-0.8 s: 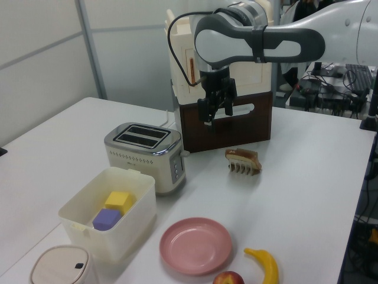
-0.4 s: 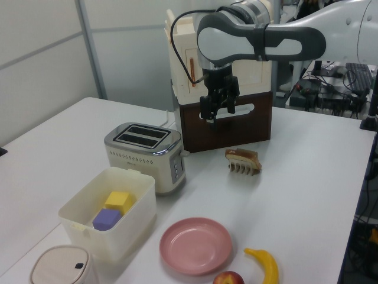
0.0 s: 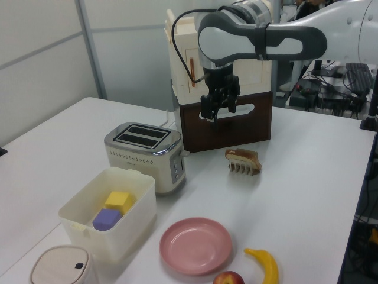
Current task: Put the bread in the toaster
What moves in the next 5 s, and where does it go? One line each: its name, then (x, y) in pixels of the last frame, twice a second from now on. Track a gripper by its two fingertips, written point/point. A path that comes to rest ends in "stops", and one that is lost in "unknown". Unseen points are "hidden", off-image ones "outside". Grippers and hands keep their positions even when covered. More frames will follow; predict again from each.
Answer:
slice of bread: (243, 162) (243, 162) (243, 162) (243, 162) (243, 162) (243, 160) (245, 152) (238, 137) (216, 118) (177, 100) (144, 108)
gripper: (232, 113)/(215, 127) (245, 115)/(229, 129) (256, 138)/(248, 158) (258, 150)/(251, 170) (260, 153)/(254, 170) (254, 154)/(251, 163) (253, 147)/(251, 152) (239, 120)/(237, 124) (221, 104)/(218, 107) (185, 87)/(182, 89) (150, 98)/(147, 99)

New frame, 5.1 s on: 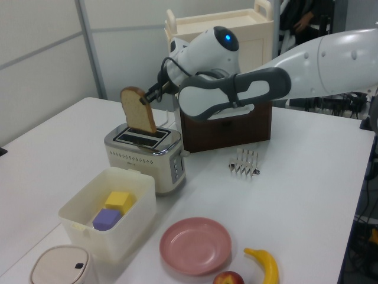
slice of bread: (138, 110) (126, 123) (126, 123) (131, 120) (132, 121) (128, 128) (129, 127) (138, 125) (142, 128) (135, 145) (136, 146)
gripper: (145, 99)/(143, 101) (133, 114)/(130, 117) (135, 112)/(132, 114) (138, 109)/(135, 112) (140, 113)/(138, 115) (134, 121)/(131, 124) (135, 121)/(132, 124) (150, 116)/(147, 119) (154, 121)/(151, 124) (160, 117)/(148, 129) (172, 129)/(157, 143)

